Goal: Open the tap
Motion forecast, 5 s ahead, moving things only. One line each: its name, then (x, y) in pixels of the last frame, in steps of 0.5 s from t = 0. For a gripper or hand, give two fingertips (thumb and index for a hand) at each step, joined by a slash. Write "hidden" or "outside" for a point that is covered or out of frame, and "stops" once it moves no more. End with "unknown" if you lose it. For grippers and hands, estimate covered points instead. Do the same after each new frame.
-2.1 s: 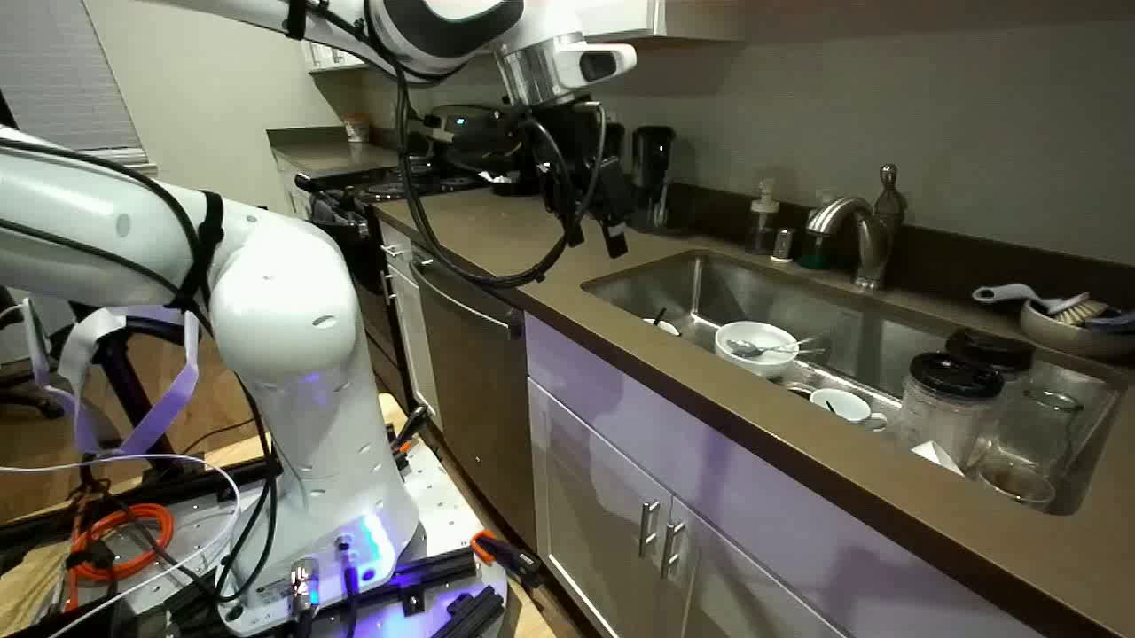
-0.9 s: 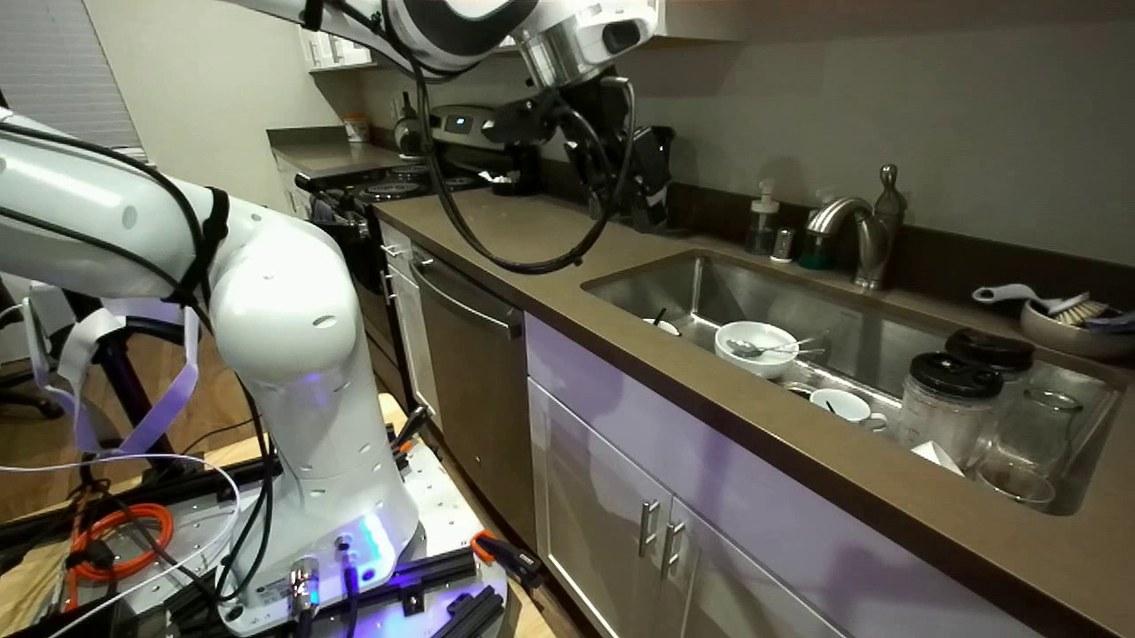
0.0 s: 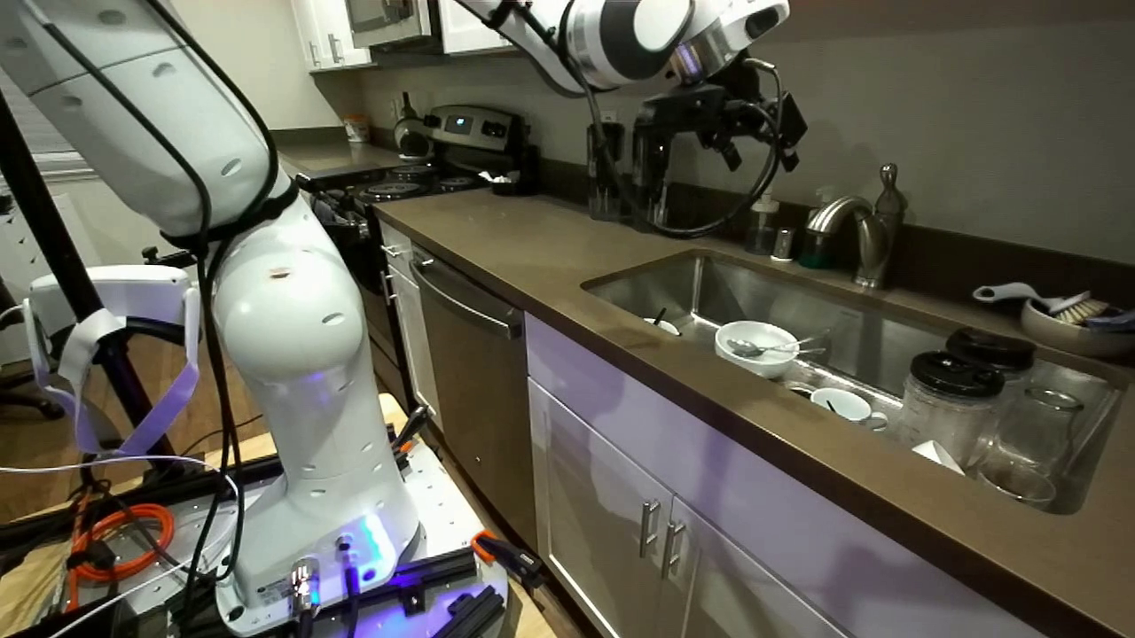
gripper: (790, 168)/(739, 167) (836, 149)/(798, 151) (847, 155)/(838, 155) (850, 172)/(848, 172) (859, 173)/(857, 173) (857, 177)/(855, 177) (876, 188)/(875, 187) (889, 192)/(888, 192) (892, 191)/(890, 191) (898, 185)/(896, 184) (938, 133)/(936, 133)

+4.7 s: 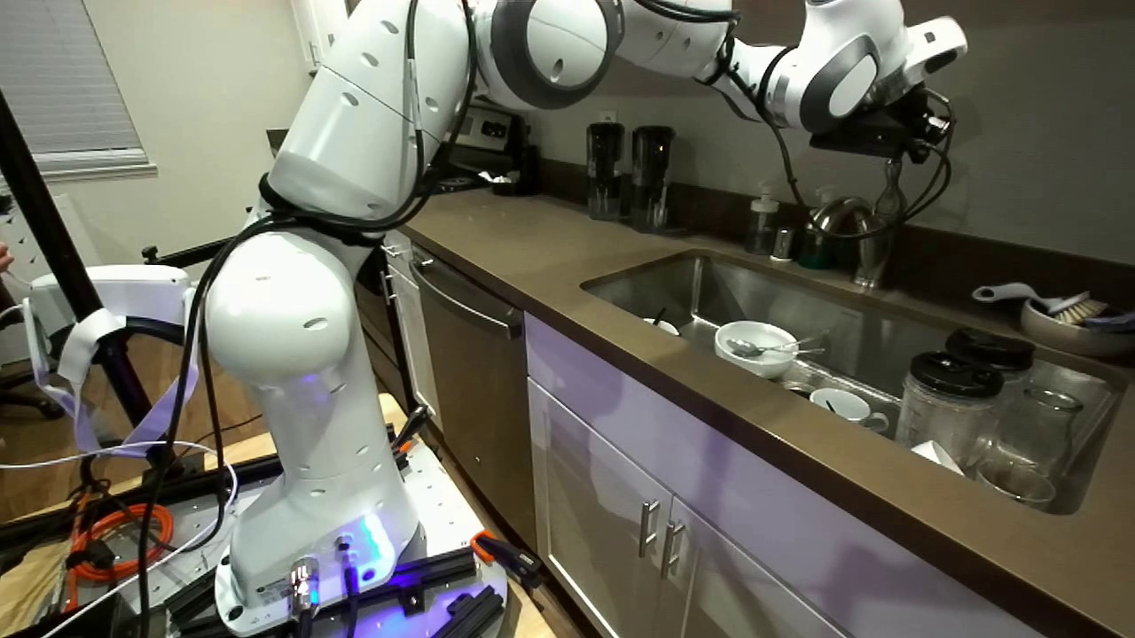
human hand: (4, 246)/(11, 259) (14, 236)/(17, 261) (24, 243)/(19, 262) (28, 253)/(24, 272) (21, 257)/(26, 281) (12, 253)/(24, 279) (8, 250)/(22, 276) (15, 249)/(24, 275) (19, 244)/(30, 270) (13, 243)/(29, 270) (7, 245)/(23, 272)
gripper: (923, 159)/(921, 159) (944, 136)/(942, 136) (917, 167)/(916, 167) (893, 176)/(893, 176) (887, 187)/(886, 187) (895, 185)/(894, 185) (906, 185)/(905, 185) (910, 180)/(909, 180) stops

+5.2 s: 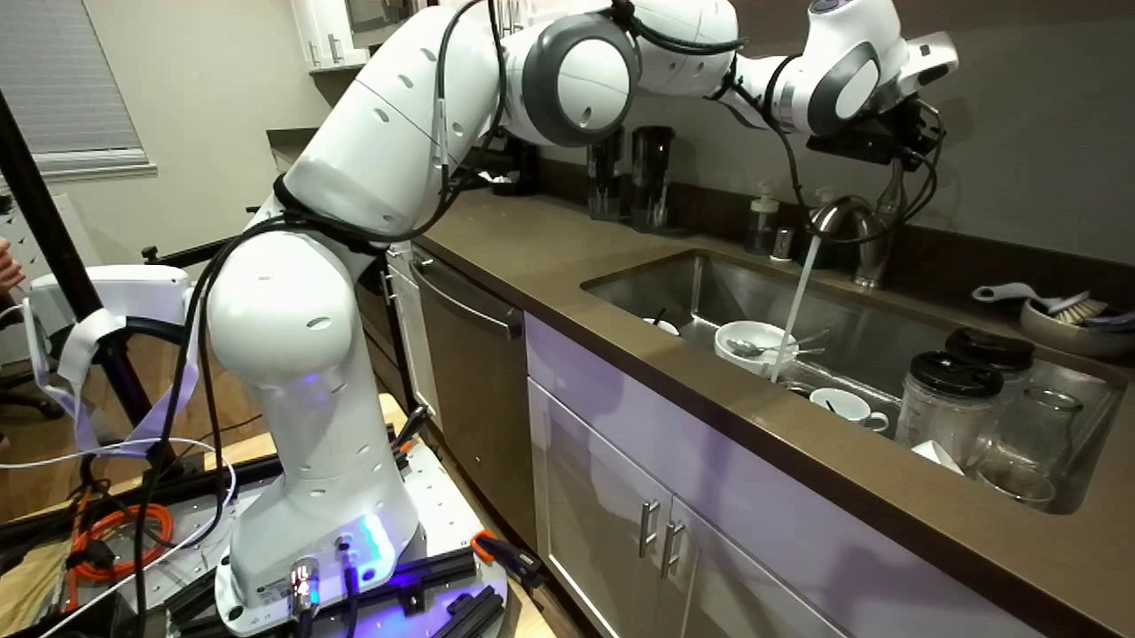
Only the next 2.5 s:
gripper: (915, 167)/(914, 167) (917, 166)/(917, 166) (921, 170)/(920, 169) (914, 186)/(913, 185) (909, 184)/(908, 183) (881, 189)/(879, 189)

